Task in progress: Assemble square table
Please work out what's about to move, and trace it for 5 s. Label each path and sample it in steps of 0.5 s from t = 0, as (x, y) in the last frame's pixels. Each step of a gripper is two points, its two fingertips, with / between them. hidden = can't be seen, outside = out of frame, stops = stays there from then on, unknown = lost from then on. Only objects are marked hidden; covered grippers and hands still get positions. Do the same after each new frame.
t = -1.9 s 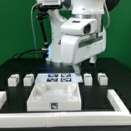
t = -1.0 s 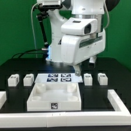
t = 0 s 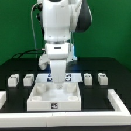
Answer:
white square tabletop: (55, 96) (55, 96) (55, 98) (63, 99) (72, 101) (80, 103) (86, 103) (87, 103) stops
gripper: (59, 87)/(59, 79) (59, 93)/(59, 84) (59, 91)/(59, 87) (59, 89)/(59, 88) (61, 89)/(61, 89) (80, 93)/(80, 92) (87, 93)/(86, 92) (87, 95)/(86, 90) (87, 97)/(85, 89) (87, 96)/(86, 88) (90, 86)/(94, 79)

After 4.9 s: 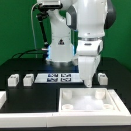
white table leg with tags: (103, 79) (103, 79) (103, 79) (103, 79) (103, 79) (103, 79) (103, 79) (103, 79) (103, 79) (105, 77) (106, 74)
gripper: (90, 87)/(92, 80) (91, 84)/(100, 77) (95, 81)/(109, 77) (97, 79)/(113, 76) (99, 78)/(115, 76) (99, 77)/(115, 76) (100, 78)/(116, 77) (98, 79)/(114, 79) (103, 79)/(109, 79) (102, 79)/(109, 79) (99, 63)/(107, 63)

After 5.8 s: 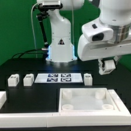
white table leg with tags: (107, 67) (107, 68) (110, 69) (109, 80) (111, 88) (109, 90) (111, 93) (110, 95) stops
gripper: (103, 65)/(112, 64) (102, 67)/(111, 65) (105, 64)/(114, 62) (103, 73)/(112, 72) (106, 83)/(115, 81) (103, 85)/(112, 83) (106, 87)/(116, 86) (102, 89)/(119, 86) (100, 89)/(121, 85) (98, 89)/(119, 85) (103, 90)/(124, 85)

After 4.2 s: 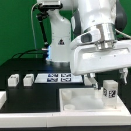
gripper: (100, 89)/(121, 85) (99, 90)/(120, 85) (103, 91)/(124, 85) (106, 92)/(121, 88) (107, 91)/(118, 89) (105, 92)/(115, 93) (106, 92)/(113, 94) (102, 90)/(124, 92) (100, 93)/(124, 90) (103, 93)/(118, 90) (105, 93)/(115, 91)

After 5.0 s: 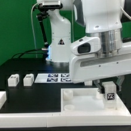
gripper: (105, 93)/(115, 91) (103, 93)/(114, 92) (104, 91)/(114, 92) (108, 91)/(114, 93) (102, 91)/(118, 95) (100, 92)/(123, 92) (104, 91)/(124, 90) (107, 90)/(117, 92) (114, 90)/(118, 94) (110, 90)/(120, 96) (103, 91)/(125, 94)

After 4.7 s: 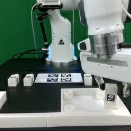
gripper: (105, 90)/(123, 95) (100, 91)/(124, 93) (103, 94)/(119, 94) (105, 93)/(116, 94) (110, 92)/(115, 95) (112, 91)/(115, 96) (102, 92)/(120, 98) (98, 93)/(122, 95) (105, 93)/(118, 95) (108, 93)/(117, 95) (112, 92)/(116, 96)

